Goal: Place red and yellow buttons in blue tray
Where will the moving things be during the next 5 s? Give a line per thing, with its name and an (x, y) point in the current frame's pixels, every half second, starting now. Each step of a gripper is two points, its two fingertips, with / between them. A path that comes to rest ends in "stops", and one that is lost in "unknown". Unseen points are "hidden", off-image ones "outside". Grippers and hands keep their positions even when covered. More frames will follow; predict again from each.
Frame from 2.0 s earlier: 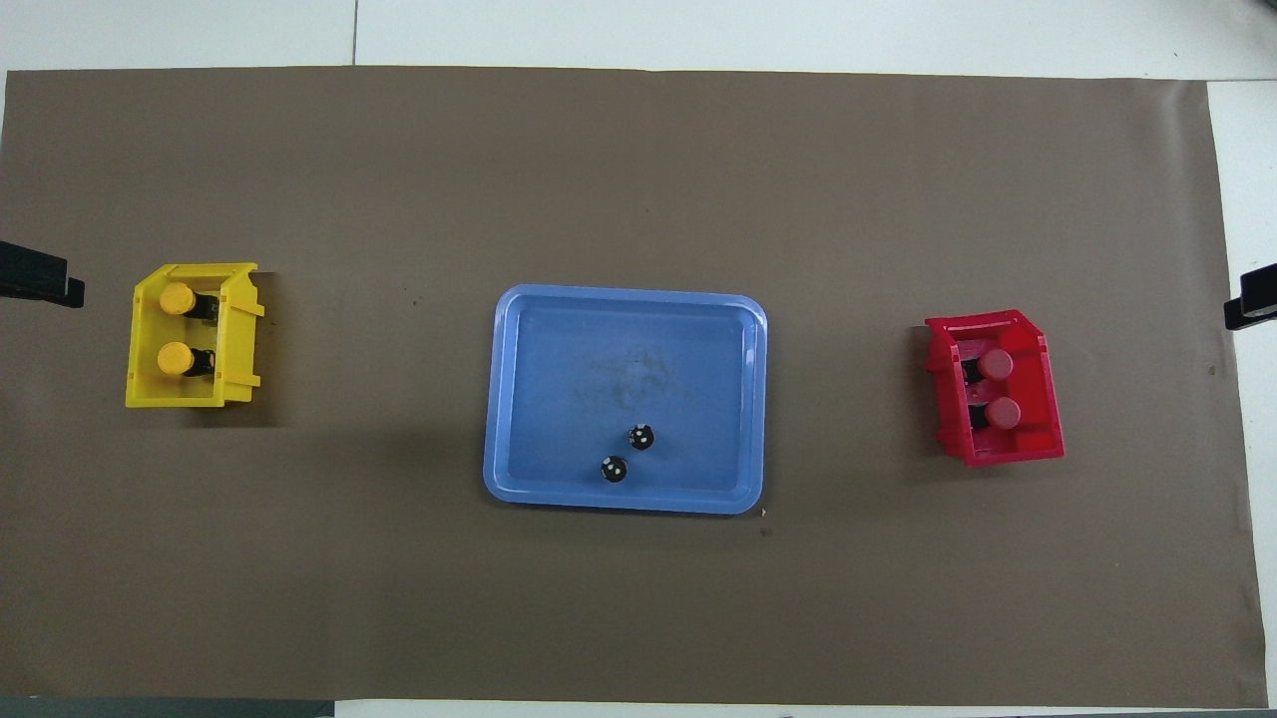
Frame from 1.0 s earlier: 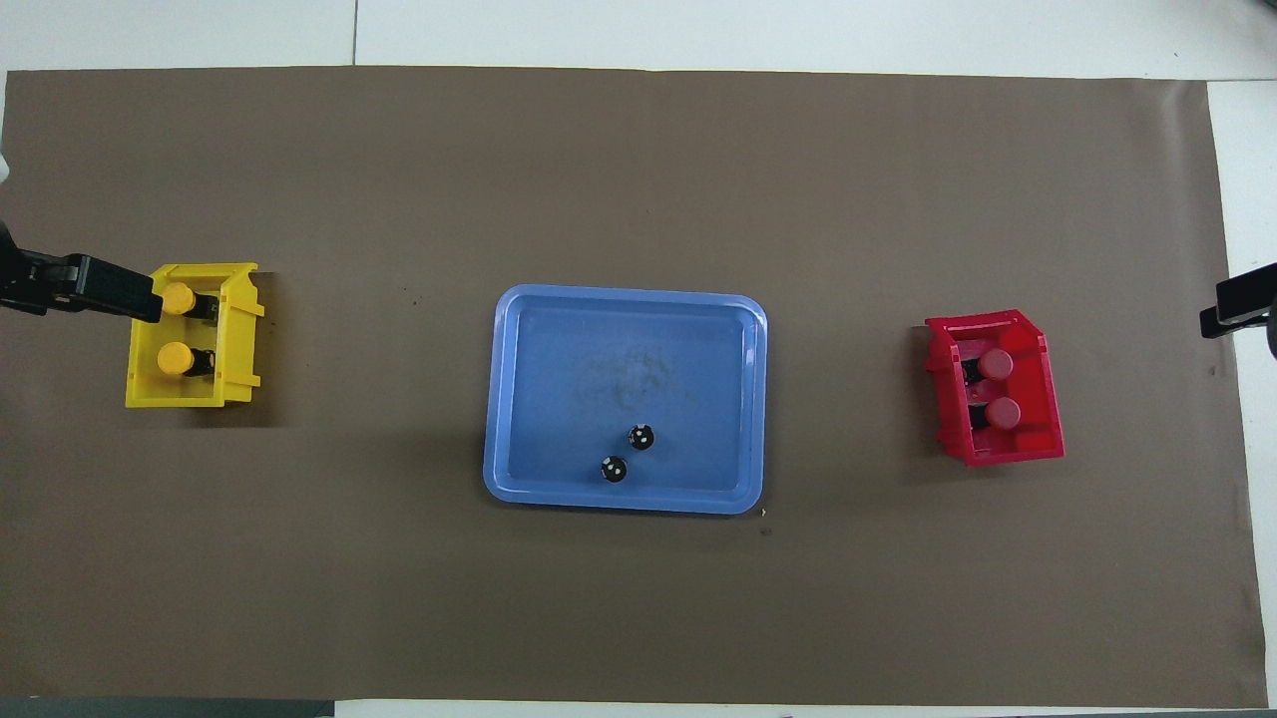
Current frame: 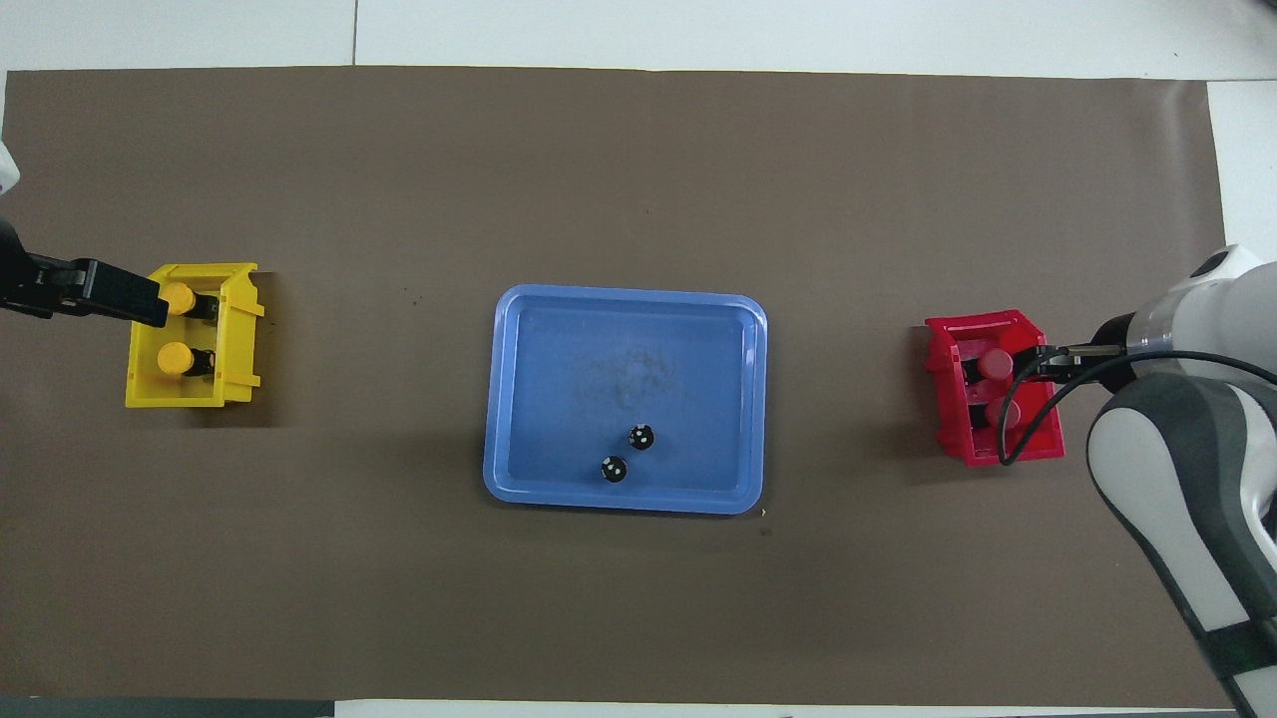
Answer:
red button: (996, 415) (996, 415) (996, 415) (996, 415) (996, 415) (987, 394) (954, 347) hidden hidden hidden (645, 355)
robot's left gripper: (152, 311)/(46, 305) (135, 310)/(28, 307) (131, 310)/(23, 307) (131, 310)/(24, 307) (131, 310)/(24, 307) (131, 310)/(24, 307) (131, 310)/(24, 307) (131, 310)/(24, 307) (132, 317)/(25, 313) (112, 323)/(13, 321) (161, 307)/(88, 311)
robot's right gripper: (1071, 374)/(1018, 373) (1038, 392)/(991, 392) (1028, 407)/(981, 407) (1023, 415)/(977, 415) (1015, 419)/(983, 419) (1052, 405)/(1017, 406) (985, 354)/(946, 352) (727, 338)/(692, 331) (668, 369)/(636, 365) (664, 364)/(628, 360) (754, 296)/(693, 288)

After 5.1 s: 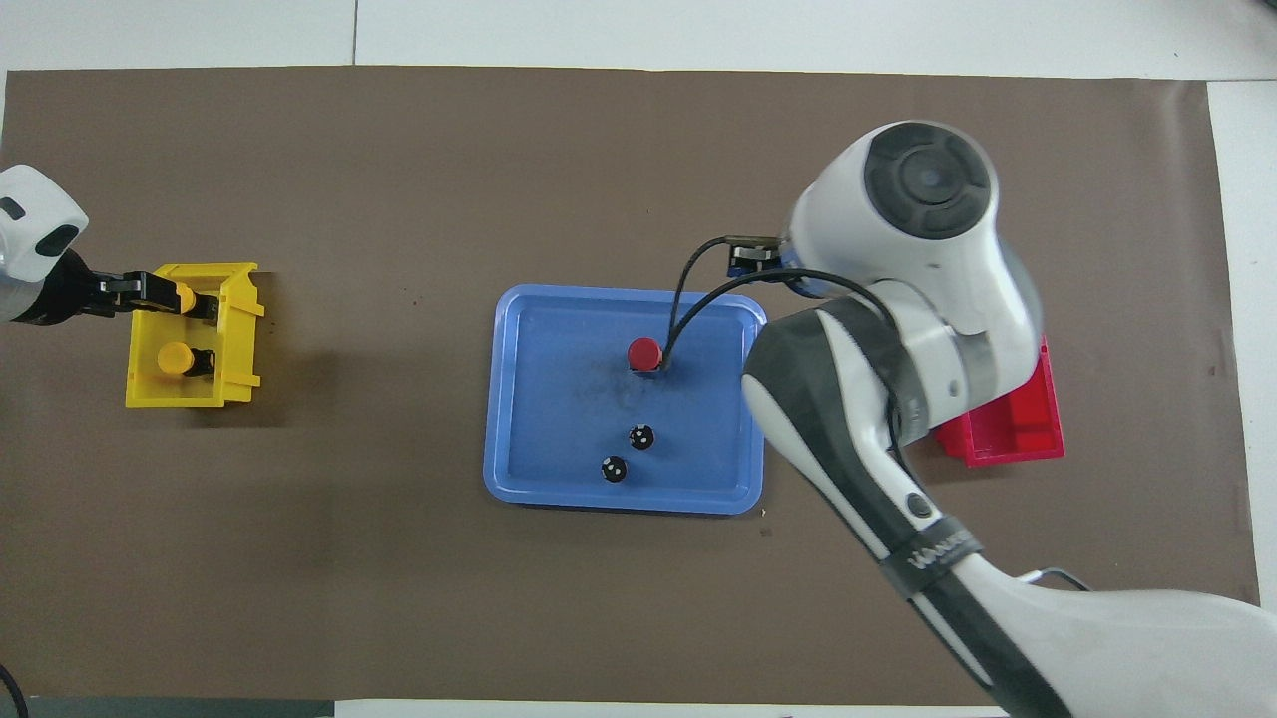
red button: hidden (990, 367) (990, 367) (990, 367) (990, 367) (990, 367) (1004, 351) (986, 299) (902, 279) (782, 300) (714, 315)
yellow button: (188, 303) (188, 303) (188, 303) (188, 303) (172, 274) (292, 267) (505, 318) hidden (573, 343) stops
robot's left gripper: (169, 301)/(106, 305) (189, 293)/(131, 296) (198, 289)/(143, 293) (190, 293)/(144, 296) (187, 284)/(154, 287) (292, 223)/(253, 229) (512, 309)/(478, 315) (578, 333)/(547, 340) (583, 315)/(505, 334) (319, 227)/(229, 262) (170, 282)/(83, 294)
robot's right gripper: (821, 281)/(757, 275) (1062, 323)/(999, 328) (1036, 350)/(988, 356) (1022, 354)/(976, 360) (1017, 358)/(971, 365) (1013, 366)/(977, 371) (1030, 352)/(997, 357) (1053, 294)/(1014, 299) (936, 277)/(897, 276) (806, 284)/(769, 280) (742, 335)/(708, 330)

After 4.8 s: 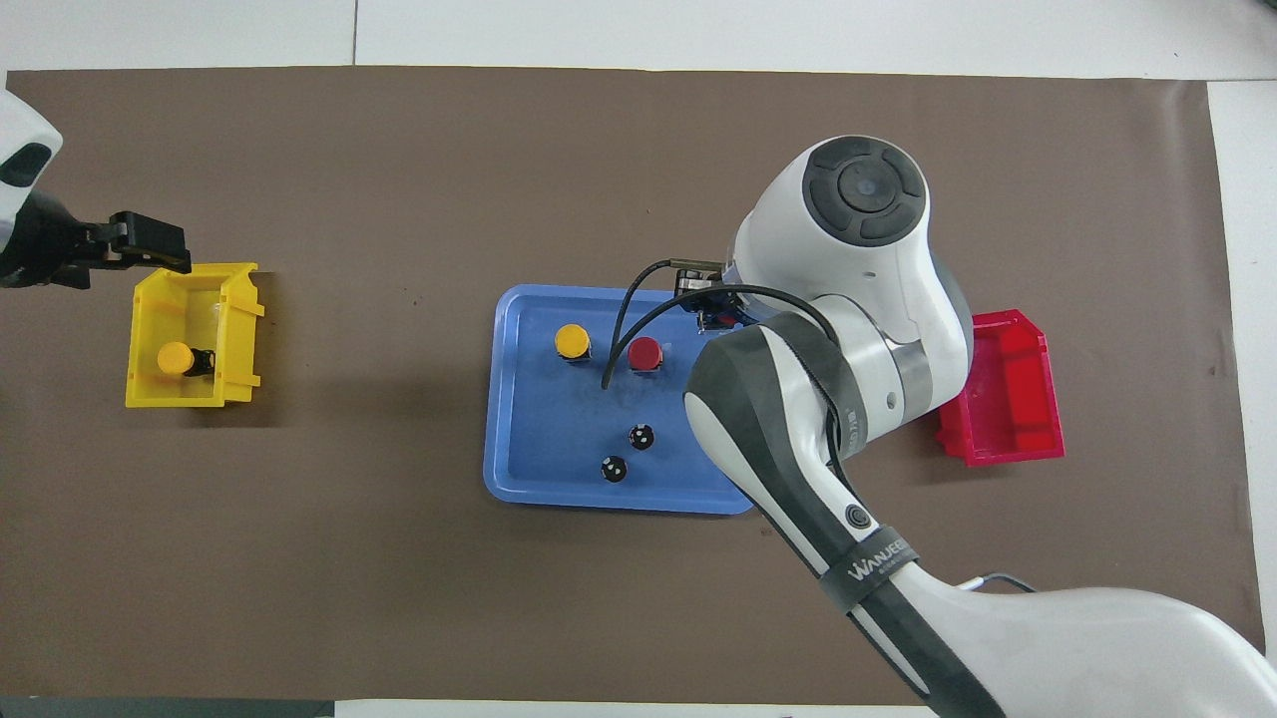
red button: (714, 315) hidden (712, 357) stops
yellow button: (186, 361) (186, 361) (186, 361) (186, 361) (184, 357) (195, 297) (417, 299) (496, 325) (515, 354) (525, 362) (524, 361)
robot's left gripper: (182, 257)/(87, 273) (181, 310)/(109, 323) (191, 336)/(141, 346) (196, 344)/(152, 353) (189, 345)/(156, 352) (143, 271)/(103, 280) (438, 278)/(404, 289) (511, 305)/(479, 314) (522, 336)/(490, 344) (534, 345)/(495, 354) (532, 317)/(454, 336)
robot's right gripper: (746, 316)/(711, 311) (735, 358)/(703, 354) (744, 353)/(696, 346) (966, 276)/(872, 258) (1249, 308)/(1133, 294) outside/(1230, 309) outside/(1235, 311) outside/(1234, 313) outside/(1242, 315) stops

